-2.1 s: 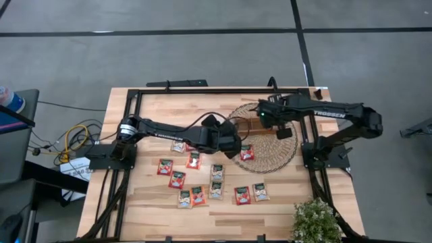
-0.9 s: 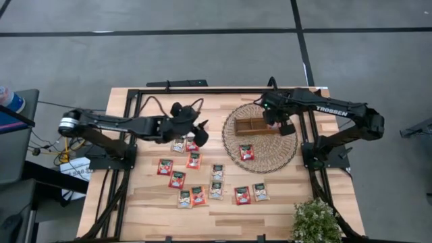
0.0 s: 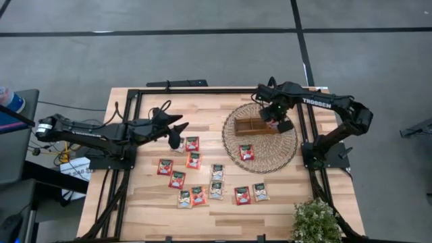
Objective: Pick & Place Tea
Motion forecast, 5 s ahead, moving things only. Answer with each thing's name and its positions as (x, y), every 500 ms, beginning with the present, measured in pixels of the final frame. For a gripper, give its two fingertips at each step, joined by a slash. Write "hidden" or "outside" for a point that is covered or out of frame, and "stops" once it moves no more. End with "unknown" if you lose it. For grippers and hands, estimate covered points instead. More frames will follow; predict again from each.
robot's left gripper: (184, 116)/(189, 123) (184, 117)/(189, 124) (184, 118)/(189, 125) (184, 119)/(189, 126) (184, 120)/(189, 126) (188, 131)/(191, 137) (194, 137)/(197, 143) (202, 145)/(203, 150) (189, 150)/(197, 154) (191, 159)/(199, 163) (193, 158)/(201, 162)
robot's right gripper: (275, 118)/(275, 118) (275, 118)/(275, 118) (275, 118)/(275, 118) (277, 117)/(276, 114) (276, 120)/(275, 116) (275, 138)/(275, 135) (286, 142)/(286, 139) (274, 149)/(274, 147) stops

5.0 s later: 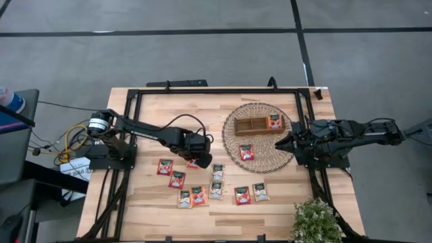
robot's left gripper: (193, 158)/(201, 162) (191, 156)/(199, 160) (188, 155)/(198, 158) (188, 157)/(201, 161) (188, 161)/(201, 164) (189, 161)/(198, 163) (189, 157)/(196, 160) (193, 159)/(200, 161) (227, 135)/(234, 141) (235, 129)/(239, 137) (232, 131)/(235, 140)
robot's right gripper: (275, 148)/(275, 145) (275, 148)/(275, 145) (275, 148)/(275, 145) (275, 148)/(275, 145) (275, 148)/(274, 145) (274, 148)/(274, 145) (274, 147)/(274, 145) (274, 147)/(274, 145) (271, 147)/(271, 145) (266, 147)/(264, 143) (249, 132)/(248, 128)

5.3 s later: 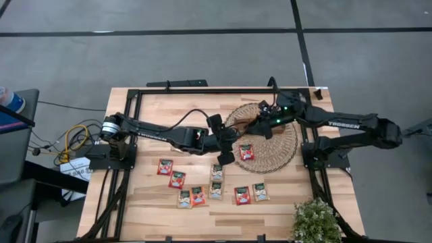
orange tea bag: (240, 127) (239, 127) (238, 126) (239, 126) (252, 128) (265, 128) (275, 122) stops
robot's left gripper: (232, 130)/(235, 139) (231, 129)/(234, 137) (230, 127)/(233, 136) (231, 127)/(234, 136) (226, 124)/(231, 134) (209, 128)/(214, 139) (205, 122)/(211, 132) (184, 107)/(194, 113) (200, 116)/(208, 125) (213, 128)/(218, 138) (198, 127)/(203, 137)
robot's right gripper: (244, 132)/(243, 128) (235, 132)/(235, 128) (235, 131)/(236, 128) (236, 131)/(236, 130) (243, 123)/(243, 123) (273, 129)/(273, 129) (280, 116)/(280, 116) (278, 115)/(278, 115) (278, 115)/(278, 115) (279, 116)/(279, 116) (278, 120)/(278, 120)

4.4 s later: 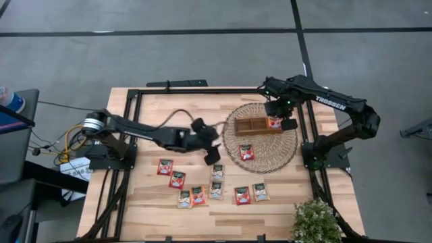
robot's left gripper: (216, 132)/(221, 143) (200, 126)/(205, 136) (194, 130)/(198, 140) (193, 132)/(196, 142) (193, 133)/(196, 142) (194, 134)/(196, 144) stops
robot's right gripper: (279, 116)/(279, 116) (278, 120)/(278, 120) (277, 119)/(277, 119) (275, 118)/(275, 118) (275, 118)/(275, 118) (276, 118)/(275, 116) (278, 116)/(277, 113) (275, 124)/(274, 121) (274, 127)/(274, 124) stops

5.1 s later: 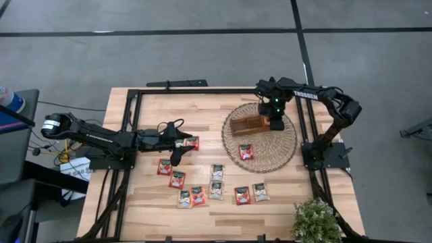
robot's left gripper: (193, 137)/(196, 147) (193, 137)/(195, 147) (193, 137)/(195, 147) (193, 137)/(195, 147) (194, 140)/(195, 150) (194, 143)/(196, 152) (194, 143)/(196, 150) (198, 141)/(199, 150) (198, 159)/(202, 167) (202, 165)/(210, 168) (197, 181)/(207, 182)
robot's right gripper: (273, 125)/(273, 123) (267, 122)/(267, 119) (272, 126)/(272, 126) (276, 125)/(276, 124) (280, 119)/(280, 119) (291, 127)/(291, 127) (289, 137)/(289, 137) (282, 139)/(282, 139) (291, 133)/(291, 133) (288, 137)/(288, 137) (288, 139)/(288, 139)

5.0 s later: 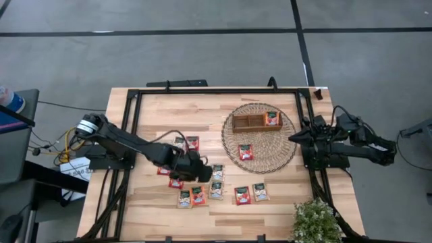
orange tea bag: (198, 196) (198, 196) (198, 196) (198, 195) (199, 194) (199, 193) (197, 192) (195, 191) (194, 191) stops
beige tea bag: (184, 199) (184, 199) (184, 199) (185, 199) (186, 198) (187, 195) (183, 194) (181, 193) stops
robot's left gripper: (197, 181)/(207, 182) (189, 197)/(201, 196) (190, 196)/(202, 195) (191, 195)/(202, 194) (194, 192)/(205, 192) (196, 191)/(207, 191) (189, 189)/(199, 190) (187, 188)/(194, 189) (189, 187)/(192, 188) (188, 186)/(189, 186) (195, 181)/(196, 181)

